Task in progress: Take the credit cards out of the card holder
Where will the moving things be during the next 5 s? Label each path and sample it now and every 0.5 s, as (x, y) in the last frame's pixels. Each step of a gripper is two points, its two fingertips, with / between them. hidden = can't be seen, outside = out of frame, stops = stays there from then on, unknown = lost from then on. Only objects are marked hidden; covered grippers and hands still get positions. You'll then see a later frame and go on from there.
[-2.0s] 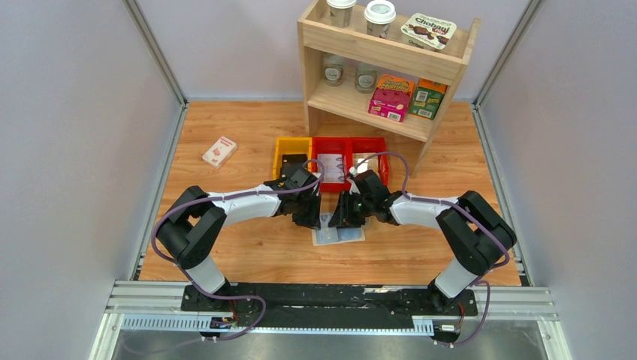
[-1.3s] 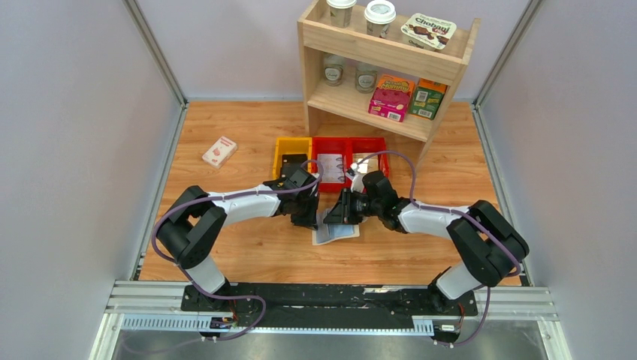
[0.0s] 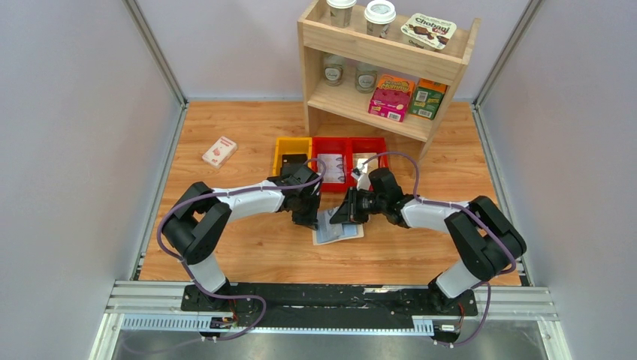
first white credit card: (334, 223) (345, 220) (352, 207) (341, 189) (331, 181) (327, 183) (325, 196) (324, 207) (325, 198) (332, 167) (331, 168)
robot's left gripper: (316, 228)/(316, 228) (316, 228)/(316, 228) (308, 211)/(322, 212) (311, 192)/(323, 190) (323, 184)/(326, 182) (318, 184)/(318, 184) (315, 195)/(315, 195) (315, 207)/(315, 207) (300, 192)/(307, 202) (223, 179)/(249, 184) (209, 181)/(242, 184)
robot's right gripper: (331, 220)/(332, 220) (344, 217)/(344, 217) (351, 205)/(351, 205) (338, 182)/(338, 182) (331, 176)/(331, 176) (331, 178)/(335, 178) (342, 189)/(351, 178) (333, 202)/(335, 197) (332, 192)/(332, 192) (338, 161)/(338, 161) (329, 164)/(329, 164)

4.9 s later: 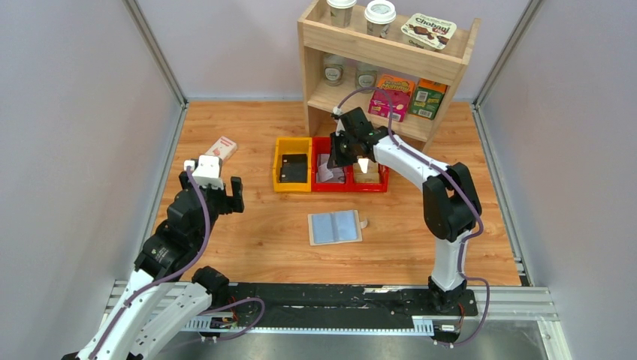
robot's left gripper: (210, 181)/(241, 184) (210, 181)/(242, 184) (210, 181)/(242, 184) (211, 181)/(243, 185) (229, 184)/(258, 188) (276, 197)/(293, 200) (309, 224)/(317, 225) (315, 228)/(321, 229) (313, 228)/(320, 229) (306, 219)/(312, 220) (307, 230)/(308, 230)
robot's right gripper: (331, 165)/(331, 165) (331, 166)/(348, 164) (325, 200)/(349, 193) (316, 236)/(339, 226) (318, 234)/(334, 228) (327, 230)/(332, 229) (327, 230)/(330, 230) (334, 229)/(337, 229) (360, 214)/(369, 214) (326, 216)/(332, 216) (321, 230)/(327, 230)

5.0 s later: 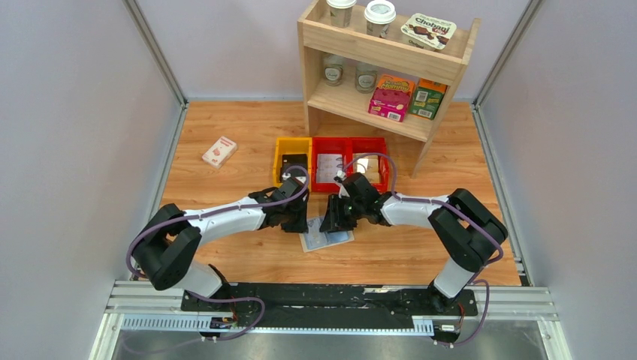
blue card holder: (326, 232) (327, 233) (327, 230) (328, 229) (328, 230) (328, 231) (328, 231) (334, 220) (335, 229) (343, 232) (342, 232)
second white credit card: (315, 234) (315, 234) (316, 232) (316, 231) (317, 231) (321, 229) (325, 226) (333, 217) (336, 226) (344, 229) (342, 228)
robot's left gripper: (306, 231)/(307, 231) (308, 232)/(308, 232) (307, 233)/(307, 233) (306, 234)/(306, 234) (307, 234)/(307, 234) (307, 234)/(307, 234) (307, 234)/(307, 234) (303, 225)/(311, 225) (301, 206)/(314, 205) (311, 216)/(322, 215) (319, 222)/(328, 222)
robot's right gripper: (320, 230)/(327, 230) (318, 231)/(323, 231) (315, 224)/(318, 224) (309, 230)/(314, 231) (311, 231)/(314, 231) (317, 228)/(320, 228) (329, 225)/(329, 225) (338, 218)/(338, 218) (338, 221)/(338, 221) (347, 224)/(347, 224) (344, 225)/(344, 225)

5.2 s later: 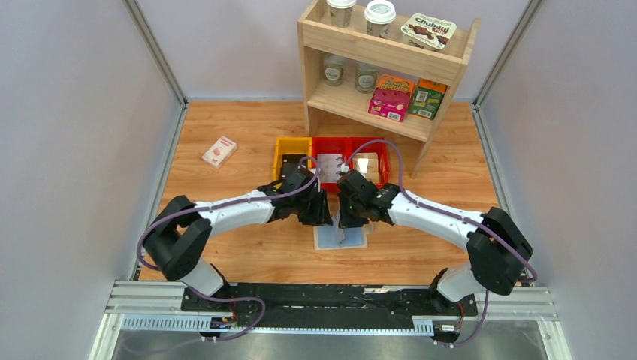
second white credit card: (340, 229) (340, 215) (341, 199) (341, 183) (336, 172) (330, 163) stops
robot's left gripper: (325, 224)/(332, 223) (319, 222)/(330, 222) (312, 198)/(324, 195) (329, 188)/(333, 186) (330, 187)/(330, 187) (324, 162)/(324, 162) (328, 170)/(328, 170) (325, 169)/(328, 172) (287, 114)/(308, 125) (218, 178)/(244, 180) (208, 195)/(234, 195)
robot's right gripper: (340, 225)/(340, 225) (352, 213)/(352, 213) (350, 194)/(350, 194) (345, 185)/(345, 185) (346, 191)/(351, 191) (354, 201)/(374, 197) (356, 203)/(378, 199) (356, 205)/(378, 201) (346, 203)/(372, 199) (317, 225)/(343, 214) (319, 244)/(340, 233)

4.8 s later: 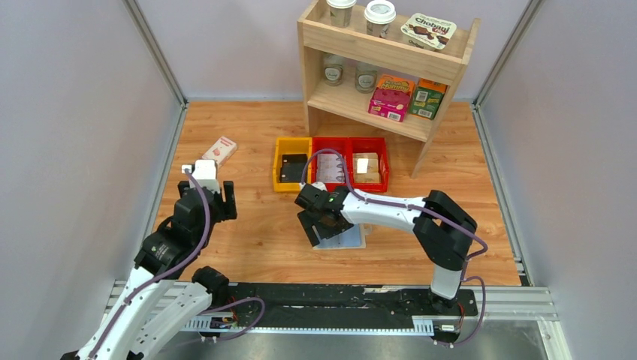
robot's left gripper: (206, 195)/(232, 195) (215, 196)/(240, 198) (258, 203)/(279, 204) (307, 222)/(312, 222) (317, 232)/(319, 232) (319, 234)/(321, 234) (320, 234)/(320, 235) (319, 234)/(320, 234) (309, 232)/(311, 232) (295, 223)/(303, 222) (295, 222)/(304, 221)
robot's right gripper: (318, 241)/(340, 230) (322, 244)/(336, 234) (330, 238)/(336, 234) (340, 235)/(340, 235) (345, 227)/(348, 226) (361, 225)/(376, 222) (327, 233)/(347, 226) (330, 238)/(346, 231) stops

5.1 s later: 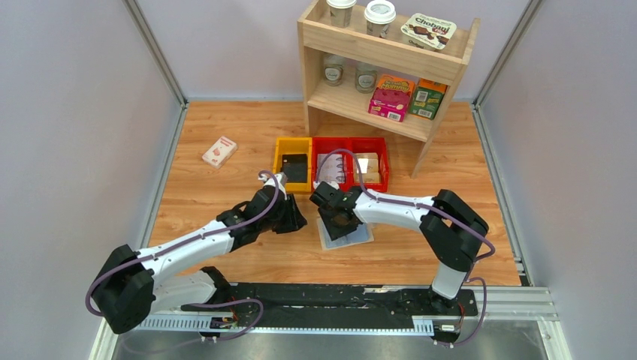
robot's left gripper: (298, 222)/(306, 221) (322, 221)/(327, 220) (327, 227)/(332, 227) (327, 228)/(331, 227) (331, 224)/(336, 223) (353, 219)/(358, 219) (332, 199)/(345, 201) (308, 222)/(321, 223) (322, 228)/(327, 228) (320, 232)/(322, 232) (319, 232)/(320, 232)
robot's right gripper: (335, 237)/(342, 234) (340, 235)/(343, 234) (339, 236)/(340, 236) (364, 222)/(368, 222) (355, 206)/(368, 206) (361, 204)/(375, 204) (346, 214)/(357, 213) (335, 226)/(341, 226) (334, 230)/(340, 231) (331, 228)/(336, 229) (331, 228)/(333, 228)

